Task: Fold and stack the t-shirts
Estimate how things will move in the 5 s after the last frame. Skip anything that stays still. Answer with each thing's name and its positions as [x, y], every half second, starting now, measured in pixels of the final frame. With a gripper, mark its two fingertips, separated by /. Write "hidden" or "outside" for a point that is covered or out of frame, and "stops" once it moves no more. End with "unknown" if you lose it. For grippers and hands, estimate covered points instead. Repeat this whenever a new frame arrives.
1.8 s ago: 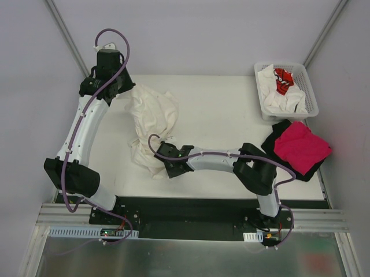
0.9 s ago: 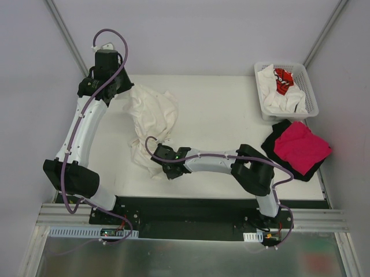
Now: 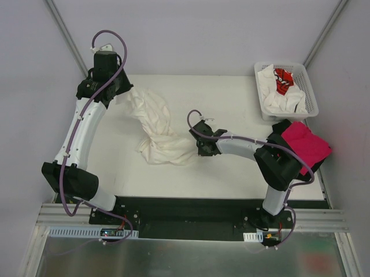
cream white t-shirt: [159, 132] [168, 129] [176, 123] [181, 120] [181, 122] [177, 126] [173, 129] [172, 119] [175, 101] [176, 108] [177, 110]
robot's left gripper: [128, 84]/[129, 84] [129, 85]/[129, 85] [131, 85]/[132, 85] [131, 91]/[131, 91] [124, 91]/[124, 91] [111, 95]/[111, 95] [110, 98]/[111, 98] [107, 94]/[107, 94] [62, 42]/[63, 42] [48, 51]/[49, 51] [47, 55]/[47, 55]
robot's right gripper: [205, 153]/[205, 153] [227, 148]/[227, 148] [247, 118]/[247, 118] [253, 116]/[253, 116] [264, 107]/[264, 107] [269, 111]/[269, 111] [267, 112]/[267, 112] [260, 98]/[260, 98] [302, 38]/[302, 38] [311, 47]/[311, 47] [322, 50]/[322, 50]

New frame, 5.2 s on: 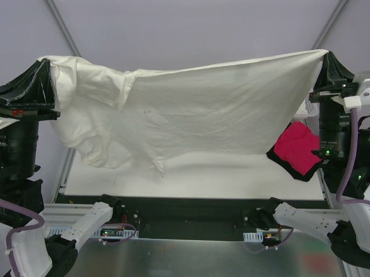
cream white t-shirt: [179, 108] [185, 111] [188, 117] [188, 125] stops
robot's left gripper: [45, 55]/[46, 56] [77, 25]/[77, 25] [124, 52]/[126, 52] [117, 54]/[139, 52] [126, 72]/[148, 71] [140, 88]/[159, 86] [141, 100]/[158, 99] [138, 104]/[154, 105] [137, 99]/[152, 100] [145, 94]/[148, 94] [150, 91]/[150, 91]
robot's right gripper: [327, 51]/[327, 51] [298, 33]/[298, 33] [266, 52]/[270, 52] [256, 62]/[274, 62] [243, 79]/[259, 80] [222, 100]/[234, 101] [222, 99]/[233, 101] [222, 100]/[232, 101] [222, 104]/[232, 106] [225, 106]/[231, 107] [226, 107]/[229, 108]

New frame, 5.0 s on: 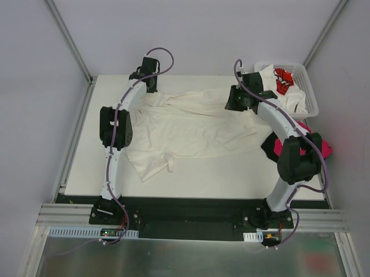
robot's left gripper: [150, 91]/[150, 91] [146, 79]/[146, 79] [136, 64]/[154, 64] [139, 94]/[158, 93] [155, 129]/[173, 127] [156, 122]/[175, 121] [156, 110]/[176, 108] [153, 107]/[173, 105] [150, 103]/[170, 101] [152, 110]/[172, 107] [150, 111]/[170, 108]
robot's right gripper: [226, 108]/[229, 108] [225, 118]/[226, 118] [222, 122]/[223, 122] [223, 127]/[226, 127] [217, 114]/[221, 115] [218, 125]/[222, 127] [217, 125]/[221, 127] [219, 132]/[222, 135] [225, 145]/[229, 148] [227, 112]/[230, 114] [222, 109]/[225, 112]

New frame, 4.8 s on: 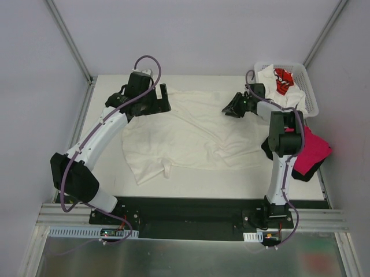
robot's left gripper: [151, 111]/[171, 108] [148, 113]/[168, 110] [146, 113]/[166, 110] [146, 114]/[166, 110] [144, 116]/[164, 113] [146, 128]/[166, 126] [146, 146]/[165, 145] [130, 169]/[151, 169] [133, 177]/[148, 178] [147, 169]/[158, 171] [138, 179]/[151, 181]
robot's right gripper: [223, 111]/[226, 113] [222, 102]/[226, 106] [221, 92]/[228, 102] [222, 87]/[229, 98] [224, 94]/[231, 105] [218, 122]/[229, 129] [214, 137]/[226, 141] [216, 137]/[228, 141] [218, 134]/[230, 138] [222, 131]/[234, 136] [223, 131]/[234, 135]

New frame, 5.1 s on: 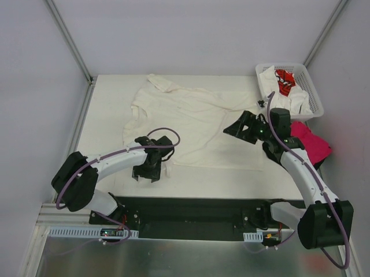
robot's left gripper: [138, 179]/[150, 181] [143, 180]/[151, 181] [146, 179]/[152, 180] [150, 177]/[152, 178] [152, 176]/[153, 176] [154, 165]/[155, 165] [158, 148]/[159, 148] [157, 136]/[160, 136] [146, 155]/[153, 155] [134, 175]/[146, 176] [141, 183]/[151, 184]
robot's right gripper: [224, 130]/[235, 135] [227, 134]/[239, 138] [227, 135]/[239, 139] [227, 137]/[239, 141] [227, 137]/[238, 141] [227, 142]/[238, 147] [228, 143]/[239, 148] [231, 147]/[243, 151] [230, 147]/[242, 151] [229, 144]/[240, 148] [228, 143]/[240, 147]

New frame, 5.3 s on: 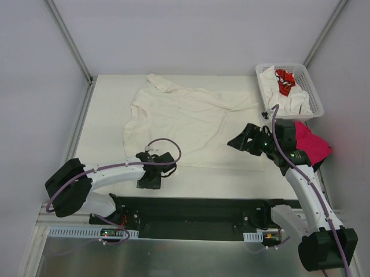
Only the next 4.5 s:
robot's left gripper: [143, 186]/[152, 187] [147, 184]/[155, 185] [150, 183]/[155, 184] [149, 182]/[155, 182] [152, 182]/[153, 182] [155, 177]/[155, 177] [159, 165]/[160, 165] [157, 162]/[158, 162] [156, 159]/[157, 159] [156, 159]/[157, 159]
robot's right gripper: [228, 143]/[239, 146] [228, 143]/[239, 146] [228, 143]/[239, 147] [229, 144]/[240, 147] [229, 145]/[240, 148] [230, 147]/[242, 151] [231, 157]/[245, 163] [239, 159]/[253, 167] [247, 160]/[260, 169] [251, 163]/[265, 173]

